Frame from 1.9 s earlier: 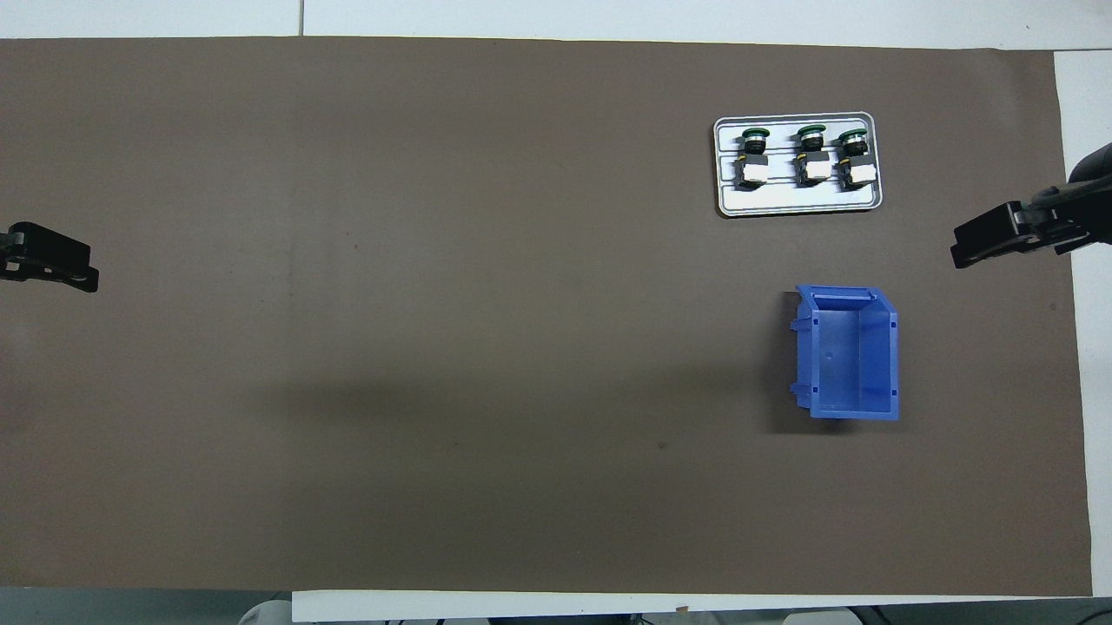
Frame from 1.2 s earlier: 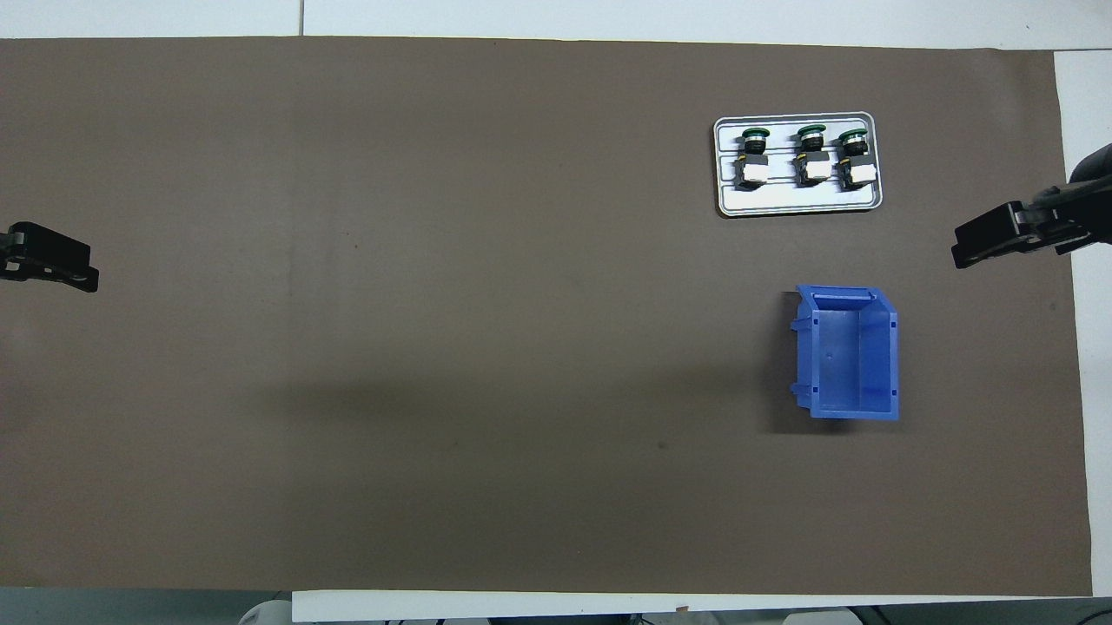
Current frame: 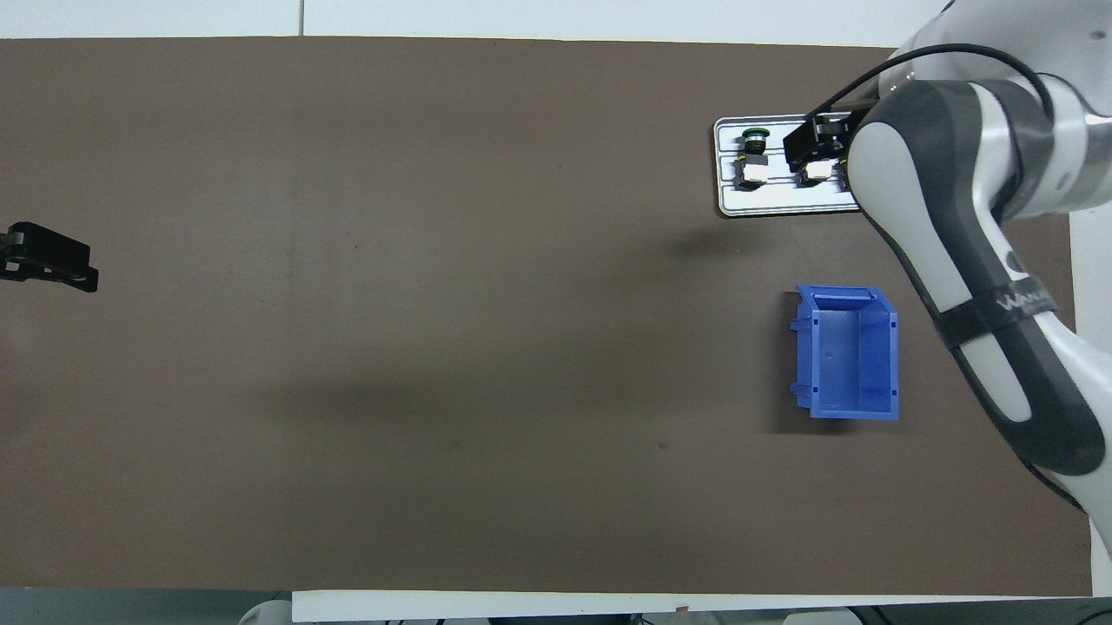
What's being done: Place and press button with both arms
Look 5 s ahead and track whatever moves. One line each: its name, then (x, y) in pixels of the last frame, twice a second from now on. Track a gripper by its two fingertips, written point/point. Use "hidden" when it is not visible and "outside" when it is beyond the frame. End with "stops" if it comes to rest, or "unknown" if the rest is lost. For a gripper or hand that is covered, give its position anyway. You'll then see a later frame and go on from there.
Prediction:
robot's right gripper: (873, 152)/(799, 161) (822, 140)/(757, 148) (794, 140)/(734, 148) (791, 146)/(735, 153) (786, 156)/(736, 163) (773, 161)/(747, 165) (765, 173)/(736, 177) (662, 245)/(630, 241) (564, 320)/(538, 304) (516, 319)/(508, 292) (523, 328)/(518, 302)

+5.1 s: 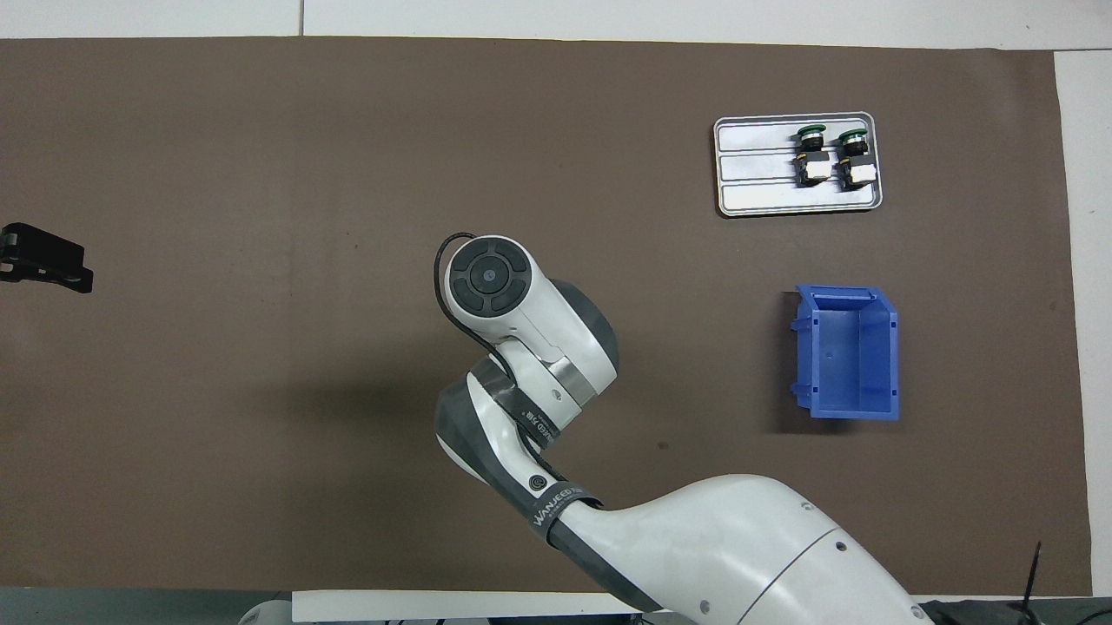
robot's left gripper: (78, 281)/outside (79, 282)/outside (80, 284)/outside (79, 284)/outside (115, 277)/(15, 295) (239, 275)/(155, 319) (362, 273)/(317, 339) (449, 278)/(436, 347) (491, 299)/(485, 363) (517, 303)/(516, 363) (520, 312)/(521, 358)
robot's right gripper: (521, 335)/(516, 309) (518, 346)/(510, 316) (529, 342)/(501, 285) (720, 256)/(659, 206) (938, 245)/(845, 224) (1044, 262)/(940, 269) (1058, 261)/(955, 267) stops

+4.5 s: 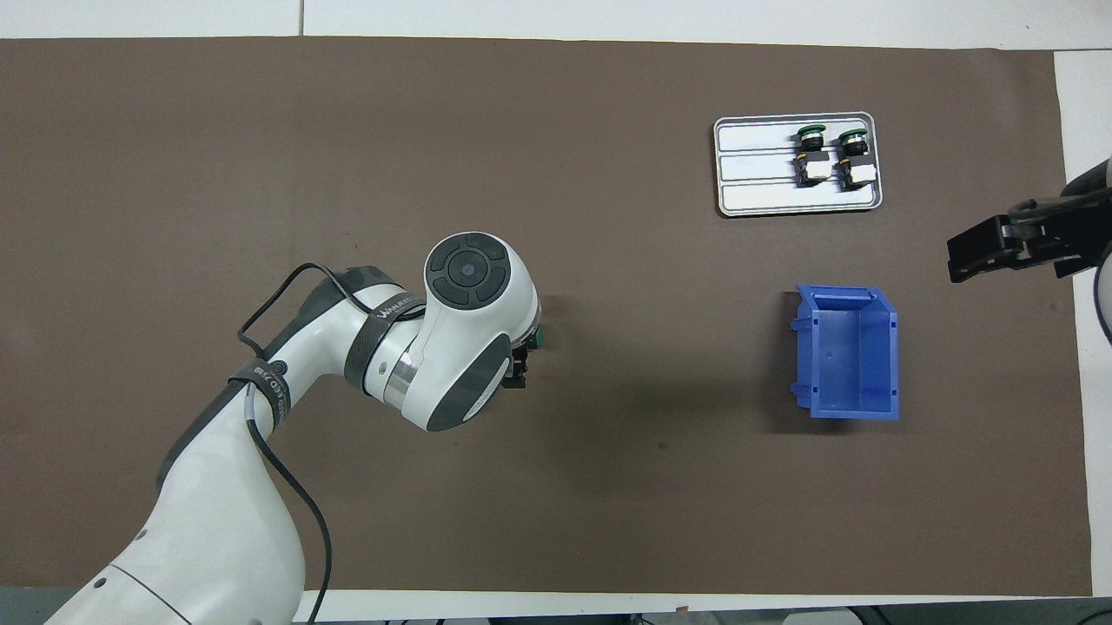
green push button: (513, 335) (513, 335) (513, 335) hidden (476, 281) (484, 277) (492, 273) (494, 274) (474, 285) (474, 293) (491, 297)
robot's left gripper: (518, 303)/(517, 364) (520, 313)/(521, 357) (522, 323)/(522, 344) (522, 308)/(523, 329) (482, 270)/(484, 293) (478, 276)/(477, 299) (490, 257)/(491, 281) (491, 259)/(493, 283) (472, 268)/(476, 292) (470, 273)/(476, 296) (492, 284)/(498, 306)

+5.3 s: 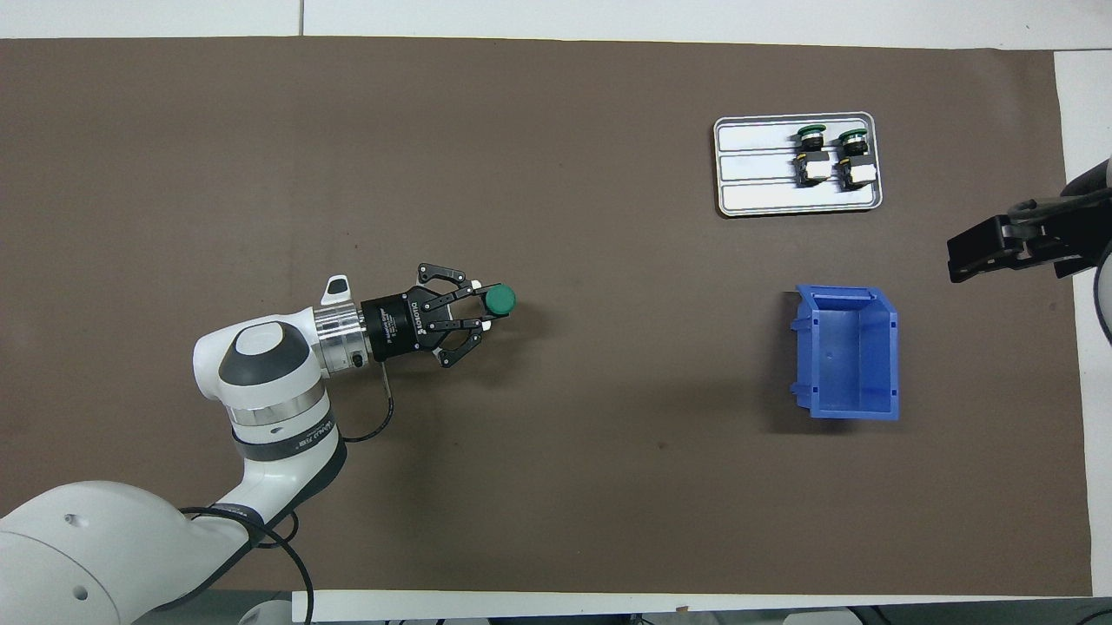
green push button: (499, 302) (508, 306) (513, 312) (517, 317) (519, 319) (519, 319) (506, 319) stops
robot's left gripper: (496, 285)/(501, 308) (504, 288)/(510, 310) (510, 295)/(516, 317) (514, 300)/(520, 322) (517, 304)/(523, 326) (516, 303)/(522, 325) (492, 281)/(506, 328) (483, 272)/(503, 332) (483, 277)/(501, 339) (470, 284)/(484, 346) (444, 282)/(453, 345)

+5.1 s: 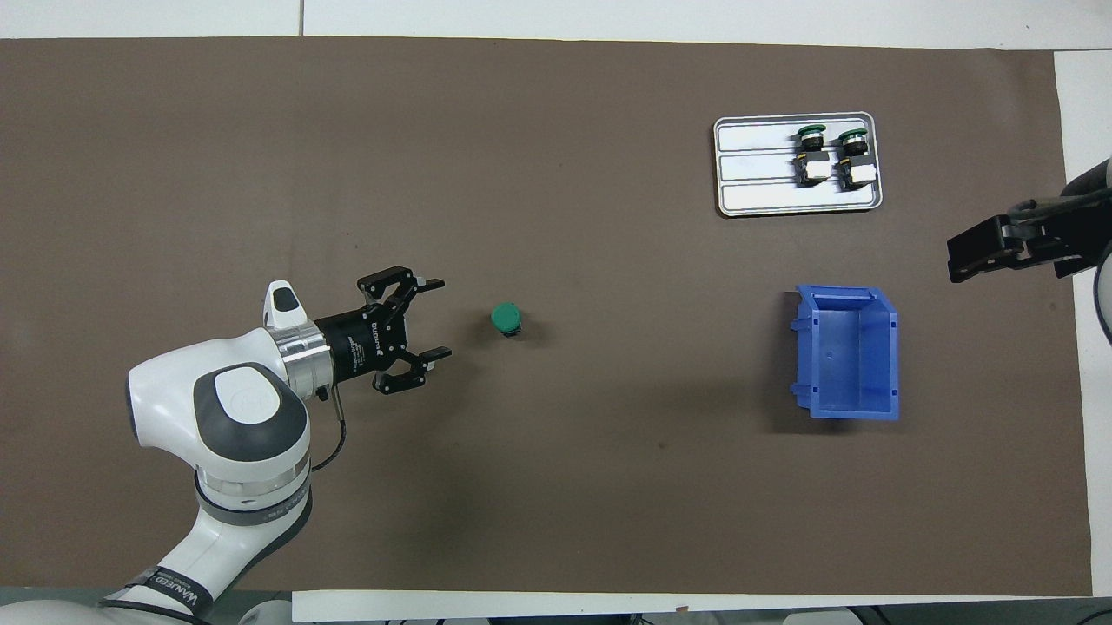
robot's left gripper: (435, 280)/(443, 343) (409, 279)/(405, 338) (387, 286)/(365, 340) (361, 276)/(323, 329) (397, 289)/(343, 325) (418, 284)/(391, 297) (466, 305)/(465, 306) (491, 304)/(491, 305) (497, 303)/(497, 303) stops

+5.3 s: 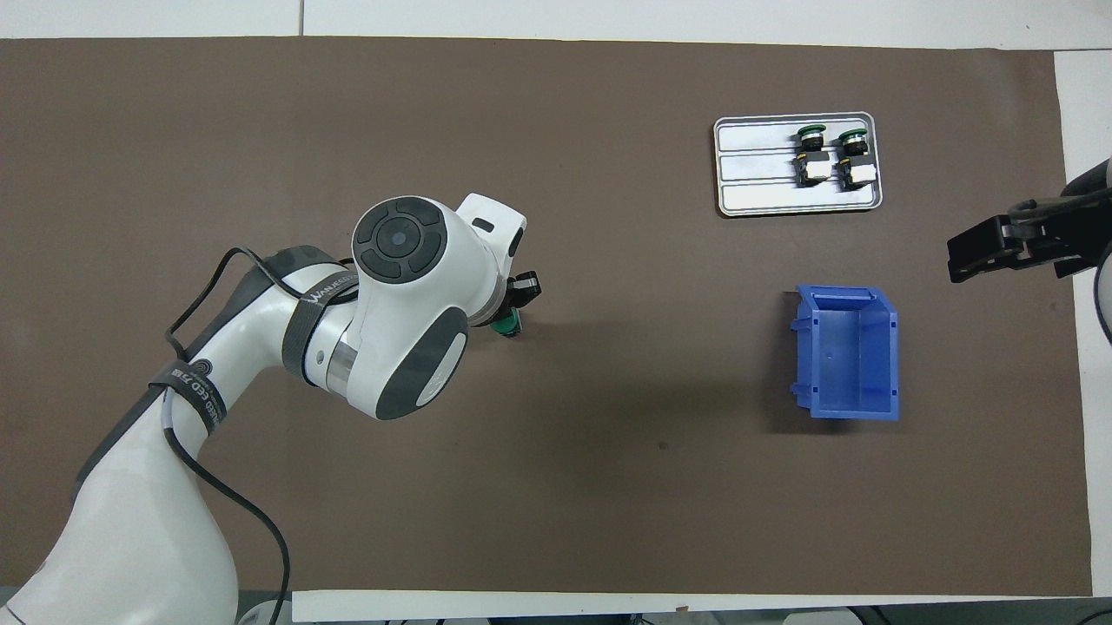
robot's left gripper: (503, 307)/(496, 310) (478, 286)/(431, 305) (322, 263)/(249, 283) (193, 280)/(110, 294) (128, 288)/(31, 300) (88, 294)/outside (65, 296)/outside (64, 296)/outside (66, 296)/outside (65, 297)/outside (51, 297)/outside
robot's right gripper: (1061, 265)/(959, 270) (1061, 265)/(959, 270) (1061, 265)/(959, 270) (1061, 265)/(959, 270) (1061, 265)/(959, 270) (1061, 265)/(959, 270) (1061, 265)/(959, 270) (1061, 265)/(959, 270) (1008, 247)/(913, 257) (718, 259)/(633, 269) (546, 266)/(476, 276)

